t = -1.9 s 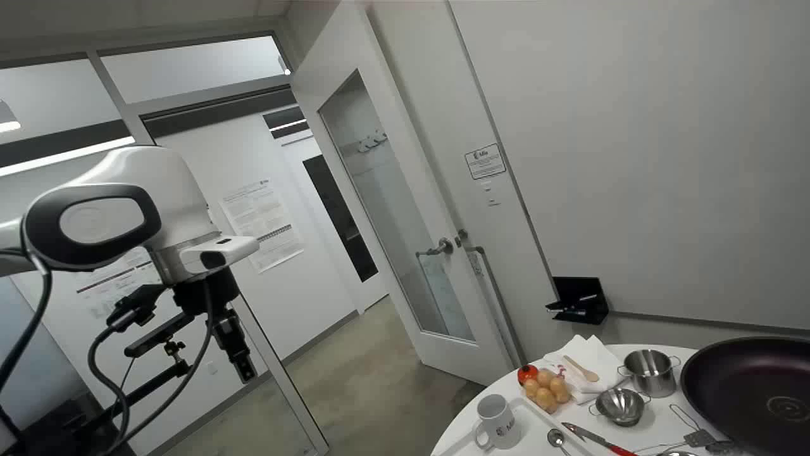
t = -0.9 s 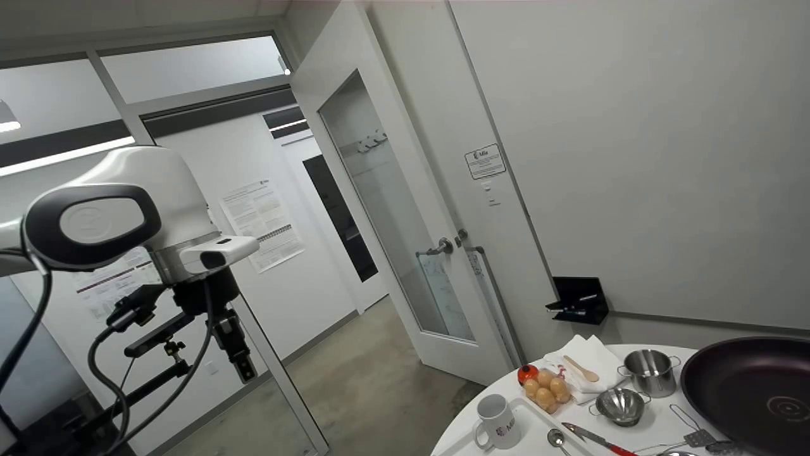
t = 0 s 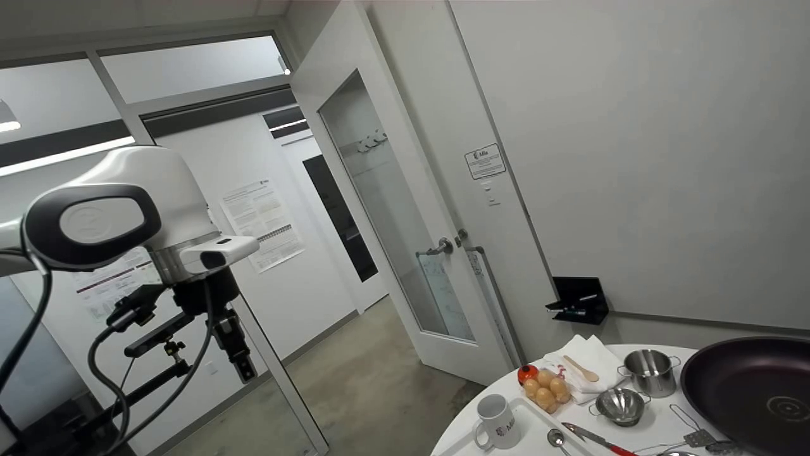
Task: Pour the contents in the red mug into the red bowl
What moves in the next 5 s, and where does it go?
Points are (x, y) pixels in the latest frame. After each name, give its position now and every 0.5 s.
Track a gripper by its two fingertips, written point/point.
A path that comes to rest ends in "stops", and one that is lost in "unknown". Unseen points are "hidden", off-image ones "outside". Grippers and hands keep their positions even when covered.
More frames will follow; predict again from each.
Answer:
gripper: (253, 380)/(244, 362) (255, 381)/(246, 363) (282, 405)/(272, 382) (297, 455)/(271, 434) outside outside outside outside outside outside outside

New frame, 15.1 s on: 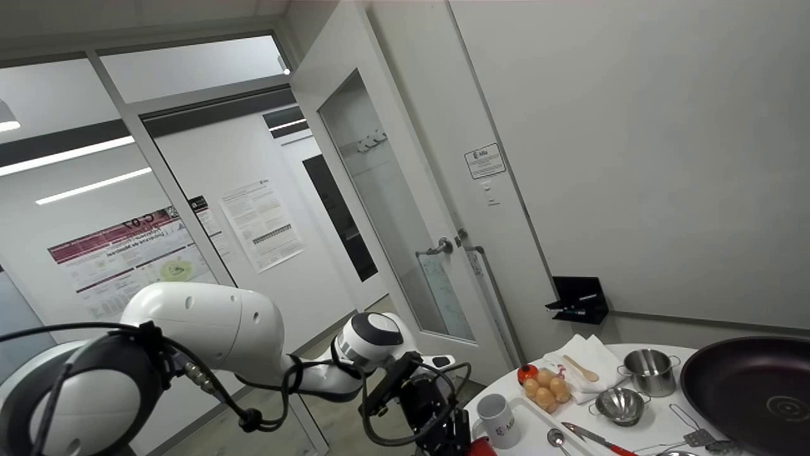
red mug: (481, 455) (479, 452) (480, 446) (482, 439) (482, 433) (479, 429) (478, 425) stops
gripper: outside outside outside (462, 450)/outside (459, 439)/(456, 448) (452, 430)/(449, 440) (449, 423)/(447, 433) (445, 414)/(443, 424) (441, 408)/(439, 418) (456, 410)/(454, 420) (455, 411)/(453, 421)

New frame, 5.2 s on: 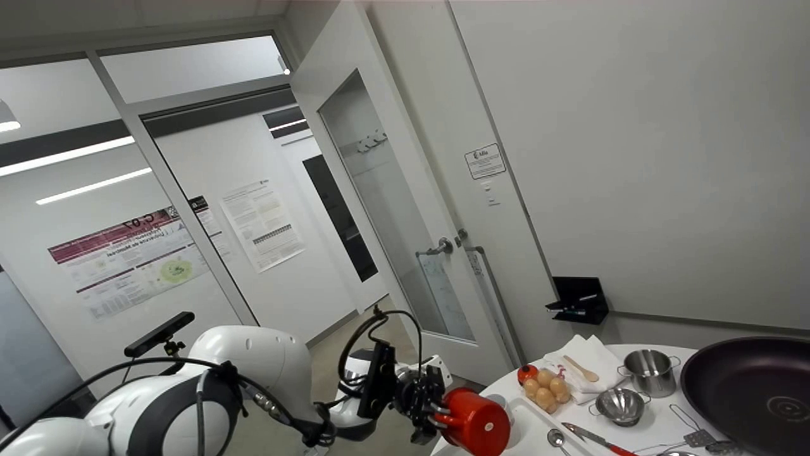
red mug: (476, 422) (449, 413) (462, 418) (490, 434) (515, 450) hidden hidden hidden (552, 455) hidden hidden
gripper: (444, 411)/(442, 421) (410, 401)/(409, 411) (427, 406)/(426, 416) (465, 427)/(464, 436) outside outside outside outside outside outside outside

